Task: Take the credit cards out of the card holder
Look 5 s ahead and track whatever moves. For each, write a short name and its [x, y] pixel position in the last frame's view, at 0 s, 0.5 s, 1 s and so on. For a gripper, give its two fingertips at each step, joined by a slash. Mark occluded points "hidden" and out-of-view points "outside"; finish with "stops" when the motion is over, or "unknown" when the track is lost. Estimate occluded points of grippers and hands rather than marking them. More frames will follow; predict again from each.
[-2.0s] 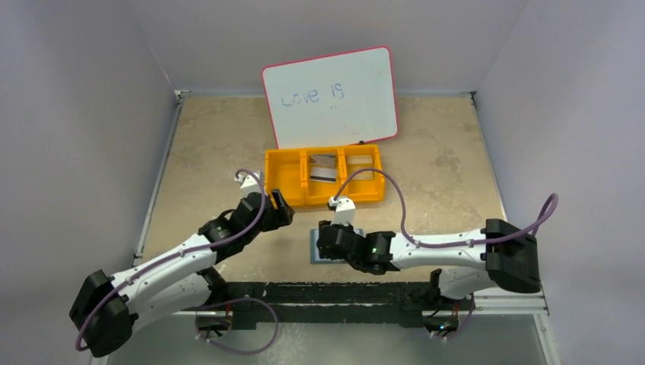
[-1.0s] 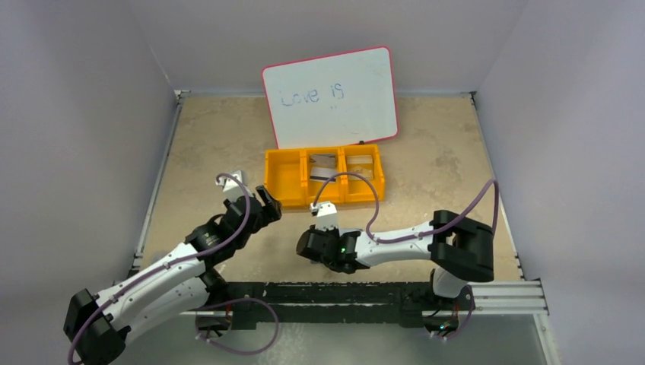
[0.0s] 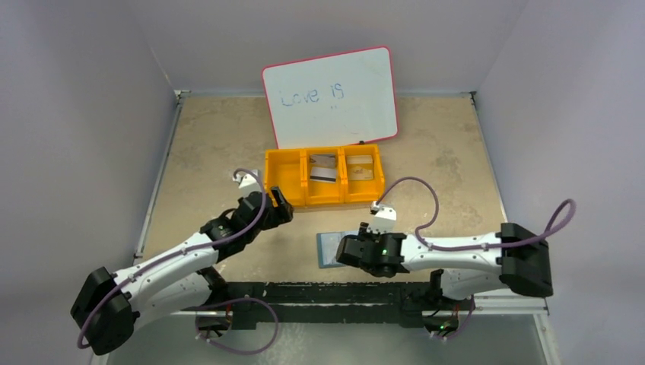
silver credit card: [333, 249] [333, 249] [334, 249] [334, 249] [334, 249] [339, 249] [340, 248] [342, 248] [346, 247] stops
left gripper: [265, 192]/[276, 188] [283, 197]/[293, 194] [297, 206]/[305, 203] [306, 214]/[314, 214] [312, 224]/[319, 234] [316, 228]/[321, 238] [316, 229]/[321, 239] [316, 230]/[321, 239] [311, 231]/[316, 239] [322, 225]/[330, 237] [334, 239]/[339, 247]
right gripper: [343, 257]/[343, 243] [341, 251]/[345, 239] [337, 249]/[342, 239] [336, 250]/[340, 242] [336, 249]/[340, 242] [342, 250]/[346, 243] [346, 248]/[349, 242] [349, 246]/[352, 242] [354, 246]/[357, 242] stops

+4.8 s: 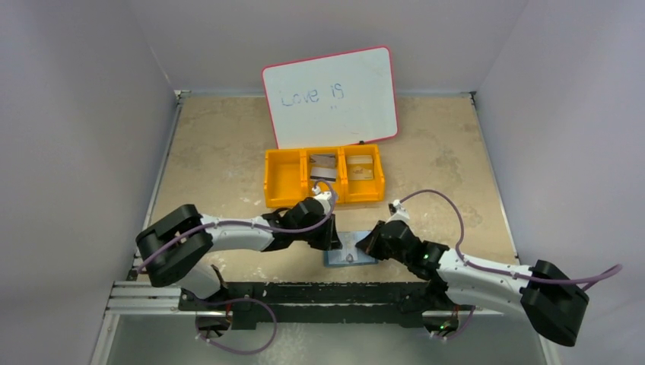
silver credit card: [348, 247] [348, 247] [348, 247] [349, 246] [352, 240] [357, 222] [357, 171] [336, 145] [324, 154] [322, 160] [322, 159]
left gripper: [335, 238]/[340, 247] [334, 240]/[338, 247] [334, 240]/[338, 247] [335, 240]/[339, 246] [330, 233]/[334, 239] [318, 211]/[325, 223] [286, 193]/[294, 198] [267, 191]/[275, 192] [262, 191]/[270, 191] [257, 191]/[265, 191] [255, 191]/[263, 191]
right gripper: [356, 246]/[359, 242] [353, 245]/[356, 241] [354, 243]/[357, 239] [351, 243]/[354, 240] [353, 239]/[356, 236] [358, 222]/[361, 219] [361, 176]/[363, 173] [340, 150]/[342, 147] [325, 153]/[329, 151] stops

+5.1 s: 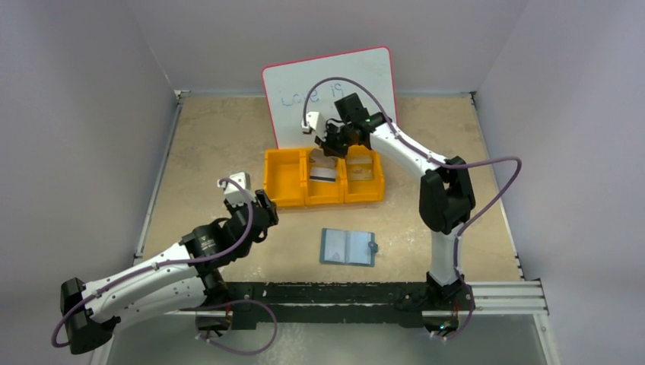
right gripper: [326, 155]/[331, 154] [327, 160]/[332, 158] [326, 159]/[332, 158] [323, 152]/[332, 153] [321, 139]/[330, 143] [346, 159]/[349, 150] [325, 240]/[327, 219] [325, 264]/[324, 241] stops

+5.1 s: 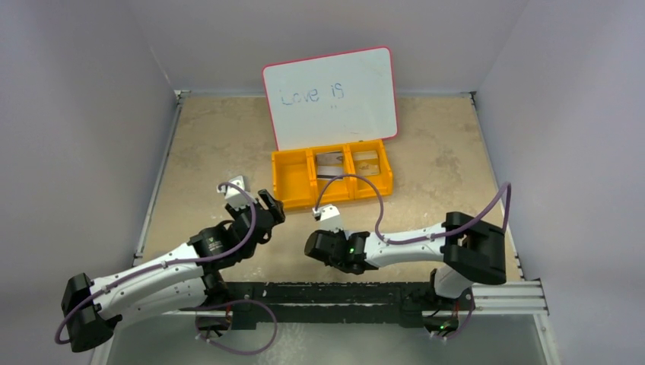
blue card holder: [344, 247] [344, 247] [342, 246] [344, 247] [363, 252] [365, 246] [347, 234] [330, 232] [323, 235] stops
left gripper: [252, 195]/[263, 190] [252, 195]/[263, 190] [251, 195]/[262, 190] [251, 195]/[262, 190] [255, 195]/[267, 190] [264, 195]/[274, 190] [269, 195]/[279, 192] [261, 198]/[271, 193] [269, 204]/[280, 199] [283, 211]/[298, 219] [297, 227]/[305, 235]
right gripper: [322, 262]/[319, 242] [323, 265]/[317, 241] [324, 266]/[317, 242] [325, 258]/[322, 242] [339, 255]/[338, 244] [346, 247]/[348, 237] [340, 235]/[342, 225] [327, 238]/[327, 227] [324, 239]/[323, 228] [326, 240]/[326, 228] [329, 240]/[329, 229]

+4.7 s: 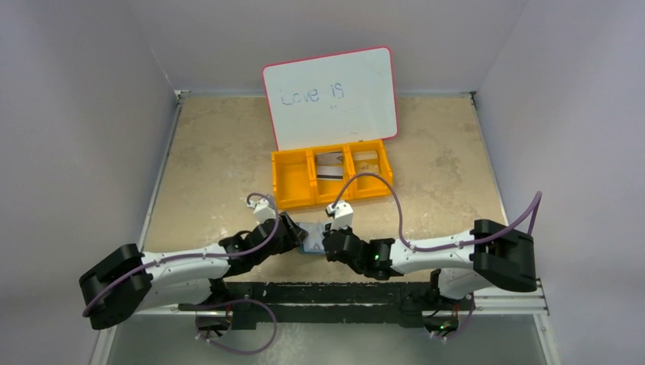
left gripper: [286, 214]/[305, 234] [298, 229]/[305, 235] [298, 230]/[304, 234] [297, 230]/[302, 235] [292, 233]/[296, 239] [288, 235]/[292, 241] [289, 234]/[292, 241] [290, 232]/[294, 239] [288, 229]/[293, 235] stops
right gripper: [326, 240]/[326, 229] [327, 239]/[327, 228] [322, 236]/[322, 225] [317, 233]/[317, 224] [312, 236]/[313, 228] [307, 238]/[309, 231] [304, 238]/[307, 231] [307, 238]/[309, 231] stops

